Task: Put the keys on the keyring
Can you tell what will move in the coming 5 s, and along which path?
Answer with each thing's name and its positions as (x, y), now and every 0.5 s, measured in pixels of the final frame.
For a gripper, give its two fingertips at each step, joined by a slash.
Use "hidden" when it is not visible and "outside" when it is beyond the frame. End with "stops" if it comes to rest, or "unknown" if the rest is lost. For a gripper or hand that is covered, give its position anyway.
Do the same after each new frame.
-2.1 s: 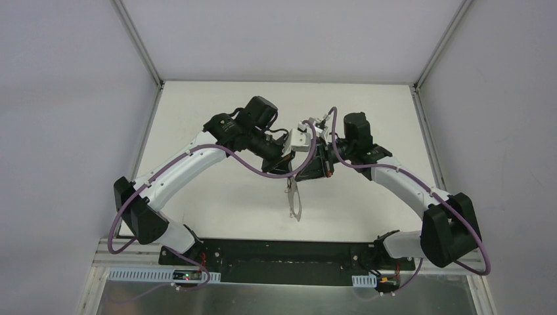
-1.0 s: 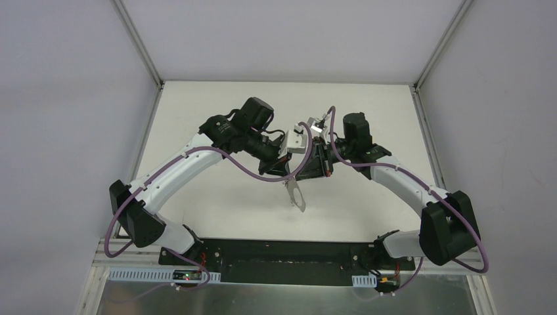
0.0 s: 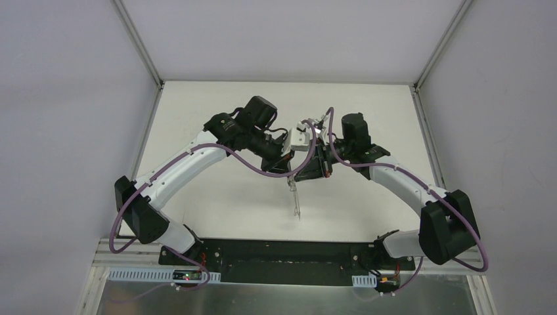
large metal keyring plate: (295, 197) (292, 196) (293, 195) (296, 197) (297, 197) (293, 196) (295, 197) (298, 197) (296, 191) (299, 184) (297, 178)
key with black tag: (289, 180) (288, 180) (288, 180) (289, 182) (289, 180) (288, 180) (289, 182) (288, 184) (288, 180) (291, 174) (294, 168)
robot's left gripper: (292, 175)/(292, 175) (292, 175)/(292, 175) (293, 176)/(293, 176) (293, 177)/(293, 177) (295, 175)/(295, 175) (293, 176)/(293, 176) (292, 178)/(292, 178) (291, 180)/(291, 180) (292, 177)/(292, 177) (294, 169)/(294, 169) (292, 162)/(293, 166)
robot's right gripper: (295, 179)/(295, 179) (294, 179)/(294, 179) (294, 179)/(294, 179) (295, 180)/(295, 180) (295, 180)/(295, 180) (295, 180)/(295, 180) (295, 180)/(295, 180) (294, 179)/(294, 179) (295, 174)/(295, 174) (296, 164)/(296, 164) (298, 158)/(298, 158)

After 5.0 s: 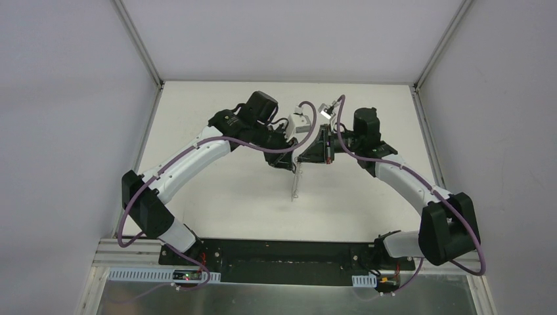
robot's left gripper: (292, 163)/(293, 167) (296, 153)/(298, 158) (299, 155)/(300, 157) (300, 157)/(300, 157) (293, 157)/(293, 157) (295, 164)/(295, 164) (299, 166)/(299, 166) (299, 165)/(299, 166) (300, 156)/(301, 158) (303, 155)/(303, 155) (302, 154)/(302, 154)

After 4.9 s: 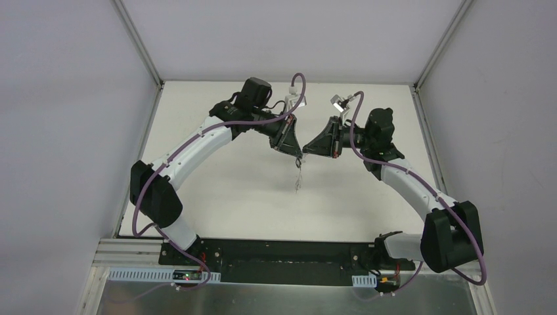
large metal keyring plate: (300, 171) (291, 169) (296, 177) (300, 183) (298, 182) (300, 175) (304, 168) (303, 163) (301, 171) (297, 173) (294, 175)
key with black tag: (298, 162) (291, 160) (291, 169) (292, 172) (292, 172) (295, 164) (300, 155) (301, 155) (299, 160) (295, 163) (291, 167)
robot's left gripper: (303, 154)/(303, 154) (294, 153)/(294, 153) (295, 161)/(295, 161) (298, 166)/(298, 166) (299, 166)/(299, 166) (300, 154)/(302, 156) (303, 147)/(305, 149) (307, 148)/(307, 149) (304, 150)/(304, 150) (294, 157)/(294, 157) (297, 162)/(297, 162)
robot's right gripper: (303, 149)/(303, 149) (302, 152)/(302, 150) (301, 157)/(302, 154) (300, 160)/(300, 158) (299, 161)/(299, 161) (303, 147)/(303, 147) (306, 143)/(306, 143) (306, 143)/(306, 143) (306, 145)/(306, 145) (303, 153)/(303, 148) (299, 159)/(299, 155)

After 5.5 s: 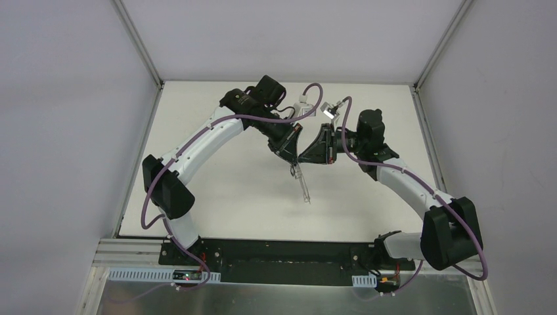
large metal keyring plate: (302, 182) (299, 184) (301, 177) (299, 169) (300, 171) (300, 170) (299, 169) (302, 176) (302, 175) (298, 172) (297, 180)
robot's left gripper: (298, 163)/(298, 163) (298, 163)/(298, 164) (298, 156)/(300, 158) (297, 153)/(298, 155) (298, 155)/(298, 155) (298, 158)/(298, 158) (296, 155)/(297, 157) (300, 149)/(301, 152) (302, 153)/(302, 153) (298, 155)/(298, 155) (297, 164)/(297, 164)

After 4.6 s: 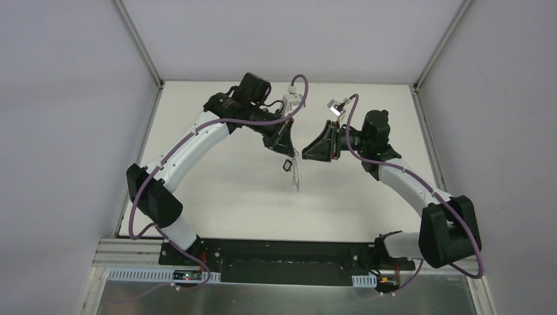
large metal keyring plate: (296, 171) (298, 184) (298, 186) (299, 184) (297, 180) (297, 176) (298, 172) stops
key with black tag: (287, 164) (290, 172) (292, 175) (292, 173) (292, 171) (294, 166) (296, 162) stops
robot's left gripper: (296, 154)/(296, 154) (297, 165)/(297, 165) (299, 166)/(299, 166) (299, 164)/(299, 164) (299, 162)/(299, 162) (299, 155)/(300, 156) (298, 155)/(299, 156) (298, 155)/(300, 156) (299, 152)/(300, 154) stops

